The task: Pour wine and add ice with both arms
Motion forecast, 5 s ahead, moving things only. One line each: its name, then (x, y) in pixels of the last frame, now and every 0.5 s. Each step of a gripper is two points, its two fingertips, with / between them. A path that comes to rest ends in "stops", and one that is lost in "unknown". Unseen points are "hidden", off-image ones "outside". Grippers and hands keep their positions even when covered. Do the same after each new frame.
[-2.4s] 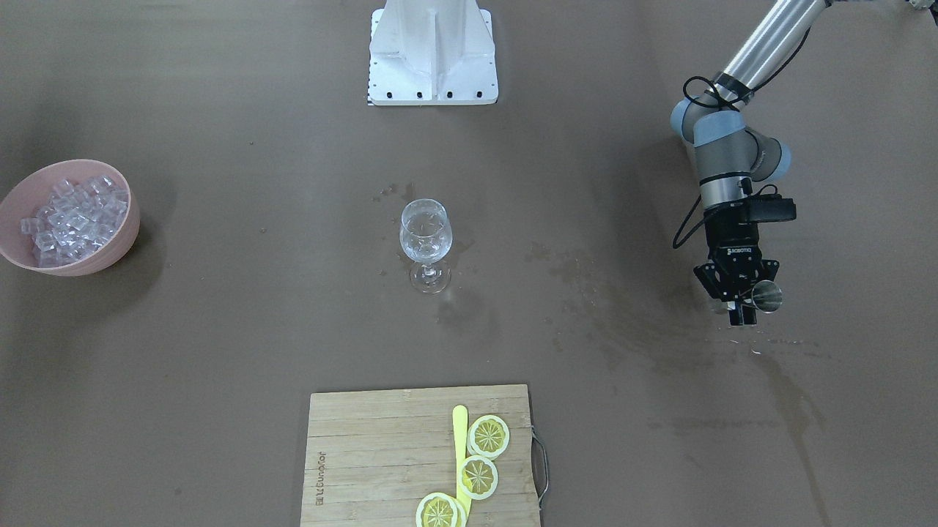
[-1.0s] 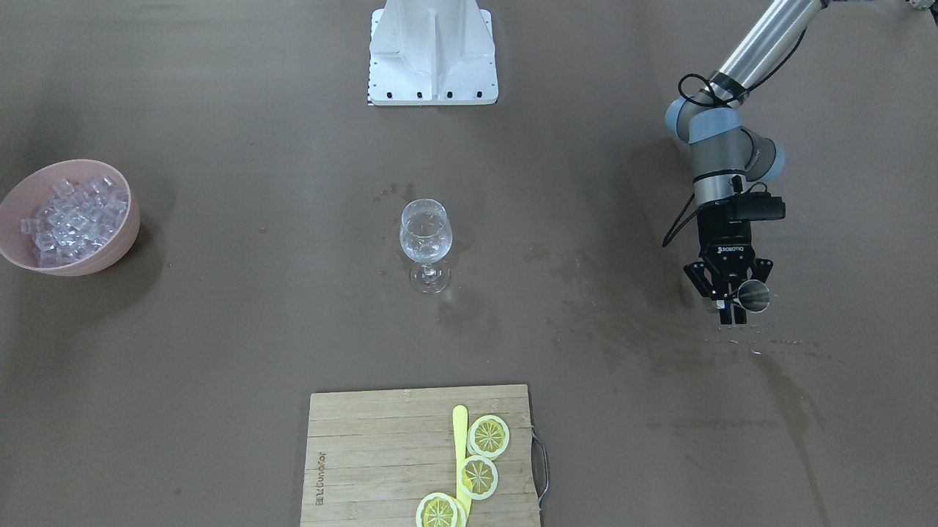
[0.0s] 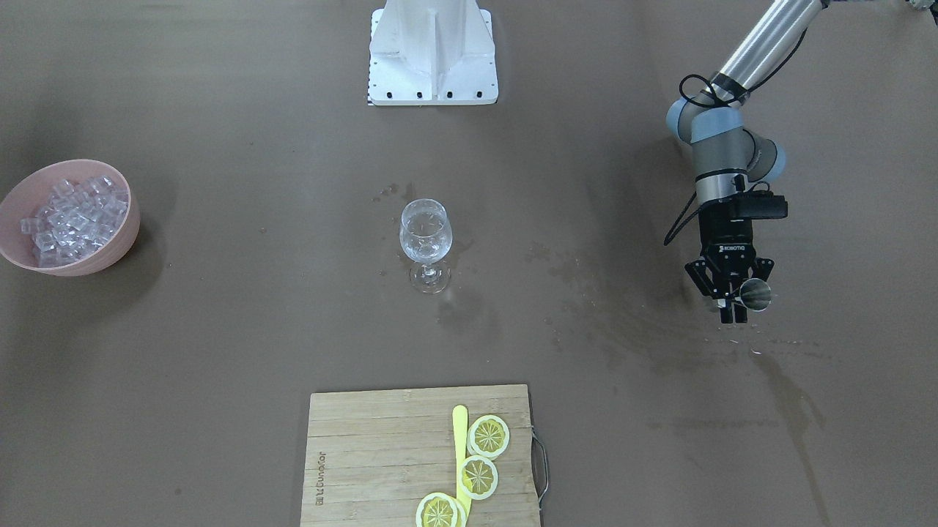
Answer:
robot's left gripper: (739, 323)/(728, 324) (739, 323)/(728, 324) (739, 323)/(728, 324) (745, 322)/(722, 323) (744, 321)/(718, 322) (753, 311)/(699, 311) (768, 294)/(713, 292) (791, 273)/(734, 268) (845, 273)/(784, 267) (886, 269)/(826, 266) (894, 265)/(834, 264)
robot's right gripper: outside outside outside outside outside outside outside outside outside outside (44, 218)/outside

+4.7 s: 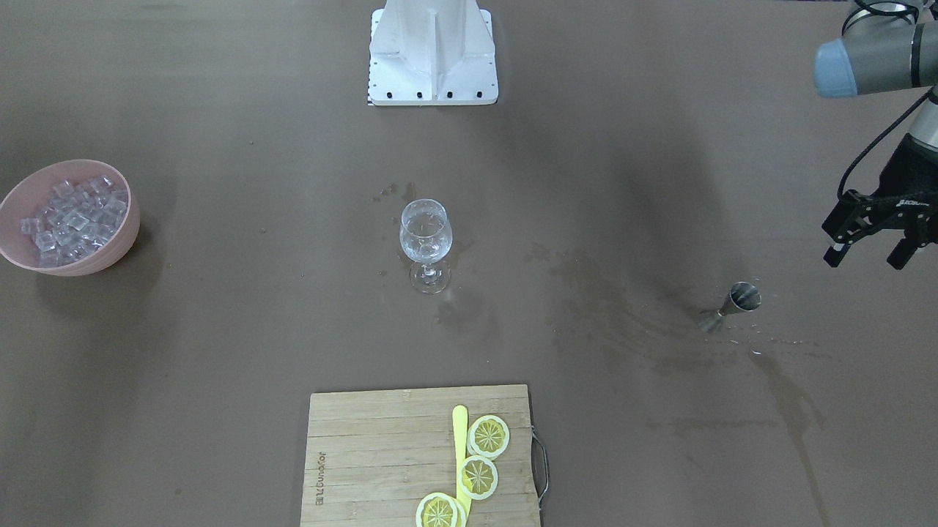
robot's right gripper: outside (59, 213)/outside (71, 201)/(13, 222) (91, 208)/(34, 228) (97, 212)/(47, 230) (99, 216)/(56, 231) (101, 217)/(62, 231) (98, 219)/(65, 230) (92, 222)/(74, 228) (88, 221)/(72, 226) (80, 215)/(63, 221)

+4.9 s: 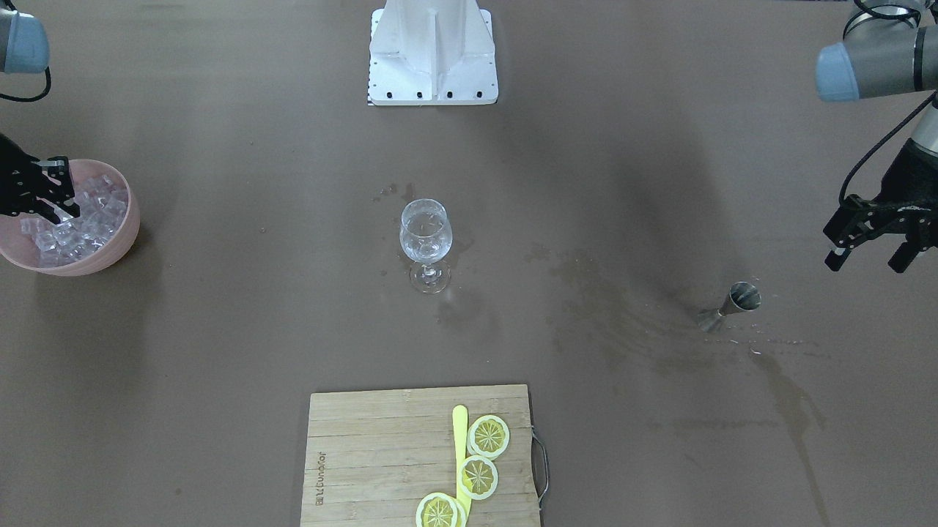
clear ice cube: (65, 215) (107, 214) (149, 212) (196, 210) (273, 208) (351, 205) (382, 205) (406, 205) (419, 216) (424, 236) (425, 239)
robot's left gripper: (893, 269)/(833, 268) (908, 281)/(848, 281) outside/(895, 290) outside outside outside outside outside outside outside outside
robot's right gripper: (79, 217)/(63, 222) (98, 216)/(81, 222) (146, 218)/(127, 223) (211, 214)/(193, 218) (301, 208)/(284, 212) (369, 210)/(352, 214) (404, 203)/(388, 206) (427, 207)/(411, 211) (429, 210)/(412, 213) (439, 205)/(396, 214) (434, 203)/(374, 215)

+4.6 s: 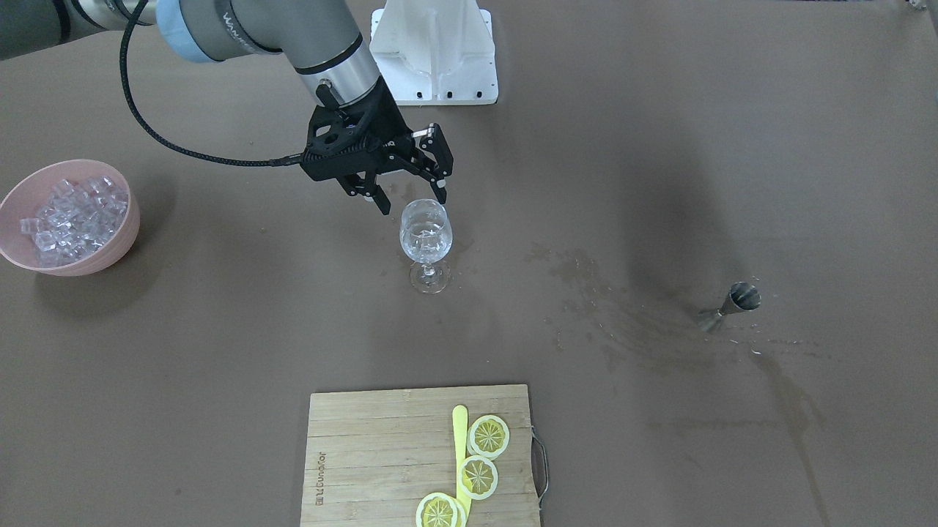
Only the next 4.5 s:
robot's right gripper: (440, 205)/(394, 214) (427, 205)/(366, 218) (290, 239)/(225, 252) (115, 259)/(40, 280) outside outside outside outside stops

